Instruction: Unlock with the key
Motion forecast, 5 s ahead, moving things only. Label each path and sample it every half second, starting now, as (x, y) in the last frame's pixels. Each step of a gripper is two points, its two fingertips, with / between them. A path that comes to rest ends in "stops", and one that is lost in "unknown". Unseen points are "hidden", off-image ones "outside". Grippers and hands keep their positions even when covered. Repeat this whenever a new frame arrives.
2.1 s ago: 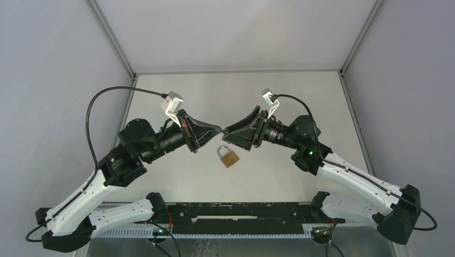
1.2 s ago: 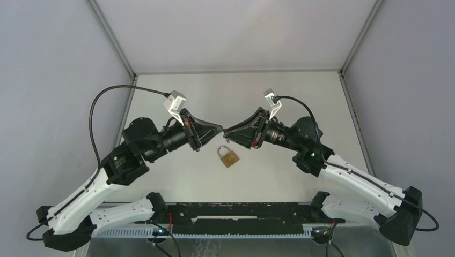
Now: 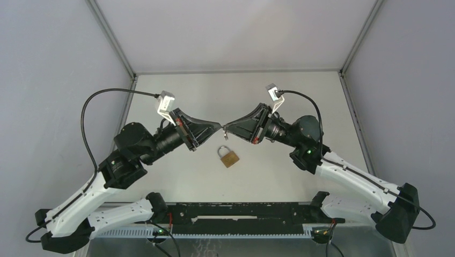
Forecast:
silver keys on a ring: (224, 131) (224, 130) (241, 136) (269, 138) (274, 146) (277, 148) (279, 148) (280, 149) (283, 150) (285, 152) (286, 154)
robot's left gripper: (221, 124)/(221, 124) (221, 122)/(221, 122) (203, 122)/(216, 128) (202, 134)/(221, 139) (216, 145)/(232, 152) (225, 152)/(239, 160) (227, 155)/(241, 162) (224, 158)/(239, 165) (219, 149)/(224, 167) (227, 150)/(226, 169) (232, 152)/(230, 169)
robot's right gripper: (224, 126)/(224, 126) (224, 125)/(224, 125) (242, 132)/(242, 132) (270, 135)/(270, 135) (277, 144)/(277, 144) (280, 145)/(280, 145) (281, 145)/(281, 145) (283, 147)/(283, 147) (286, 149)/(286, 149) (288, 151)/(288, 151) (289, 152)/(289, 152)

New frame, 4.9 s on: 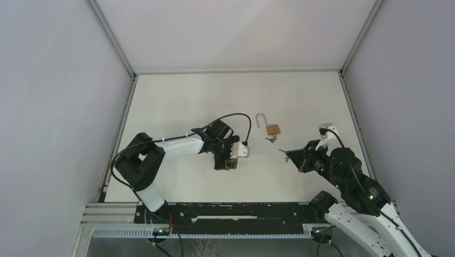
large brass padlock: (227, 162) (237, 166) (244, 168) (245, 169) (245, 169) (245, 169) (245, 169) (245, 167) (242, 161) (236, 151) (234, 153)
silver keys on a ring: (286, 154) (286, 155) (286, 156) (284, 156) (281, 156) (280, 156) (280, 156) (280, 156) (280, 157) (279, 157) (269, 161)
robot's left gripper: (231, 151)/(229, 169) (242, 160)/(240, 173) (253, 158)/(250, 175) (248, 161)/(246, 178) (250, 159)/(249, 176) (249, 160)/(248, 177) (251, 161)/(249, 175) (251, 161)/(249, 175) (246, 155)/(245, 170) (241, 144)/(242, 159) (238, 147)/(236, 164)
robot's right gripper: (288, 152)/(288, 152) (289, 152)/(289, 152) (288, 154)/(288, 154) (286, 154)/(286, 154) (283, 154)/(283, 154) (282, 154)/(282, 154) (282, 154)/(282, 154) (283, 154)/(283, 154) (283, 154)/(283, 154) (282, 155)/(282, 155) (273, 156)/(273, 156)

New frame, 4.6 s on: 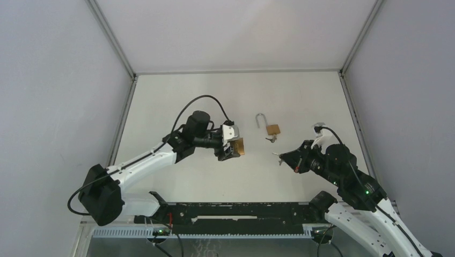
large brass padlock: (235, 148) (234, 155) (233, 160) stops
silver keys on a ring: (279, 157) (266, 162) (255, 167) (254, 169) (253, 171) (253, 169) stops
robot's left gripper: (238, 140)/(240, 155) (239, 151)/(236, 168) (241, 155)/(237, 172) (242, 153)/(238, 171) stops
robot's right gripper: (281, 155)/(281, 155) (268, 157)/(268, 157) (256, 167)/(256, 167) (256, 170)/(256, 170) (255, 171)/(255, 171) (256, 167)/(256, 167) (255, 165)/(255, 165) stops

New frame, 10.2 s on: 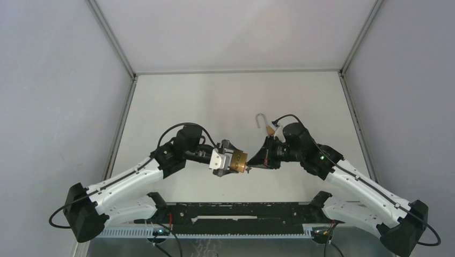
robot's right gripper: (248, 163)/(248, 163) (247, 162)/(247, 162) (246, 159)/(246, 159) (247, 156)/(247, 156) (248, 158)/(248, 158) (250, 159)/(250, 159) (251, 161)/(251, 161) (251, 160)/(251, 160) (250, 161)/(251, 161) (248, 159)/(258, 158) (247, 165)/(255, 160)

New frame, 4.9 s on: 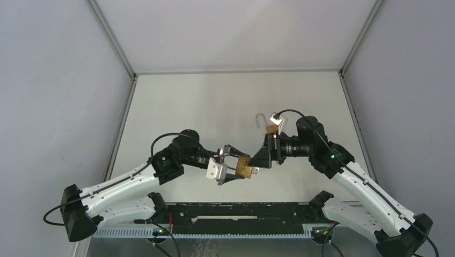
large brass padlock: (240, 166) (240, 165) (245, 163) (252, 160) (255, 160) (254, 162) (253, 165) (253, 166) (251, 165) (251, 156) (255, 149)
silver keys on a ring: (255, 170) (256, 170) (259, 169) (264, 168) (269, 166) (269, 167) (269, 169) (269, 171) (266, 171) (265, 163) (266, 156)
robot's left gripper: (249, 158)/(245, 177) (250, 156)/(246, 176) (251, 154)/(247, 175) (242, 144)/(242, 172) (232, 147)/(234, 170) (232, 153)/(233, 171) (237, 153)/(238, 170) (242, 160)/(242, 167) (242, 152)/(243, 155) (233, 135)/(236, 148) (219, 137)/(226, 151)
robot's right gripper: (248, 163)/(257, 159) (240, 168)/(245, 163) (243, 162)/(244, 162) (252, 159)/(254, 159) (257, 158)/(258, 158) (256, 161)/(256, 161) (254, 163)/(255, 163) (254, 166)/(255, 166) (251, 166)/(252, 166) (251, 157)/(252, 158) (254, 147)/(255, 148)

